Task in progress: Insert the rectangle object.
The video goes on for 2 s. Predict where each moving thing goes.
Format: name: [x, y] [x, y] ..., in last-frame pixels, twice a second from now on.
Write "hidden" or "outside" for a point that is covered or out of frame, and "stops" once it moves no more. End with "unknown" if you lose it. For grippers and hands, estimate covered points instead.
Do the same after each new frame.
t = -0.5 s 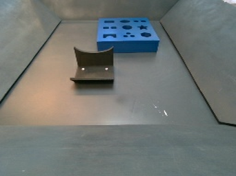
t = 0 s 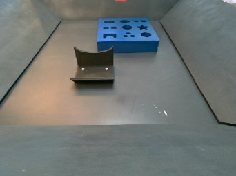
red rectangular peg: [121, 1] [116, 4] [113, 7] [110, 9] [109, 11]

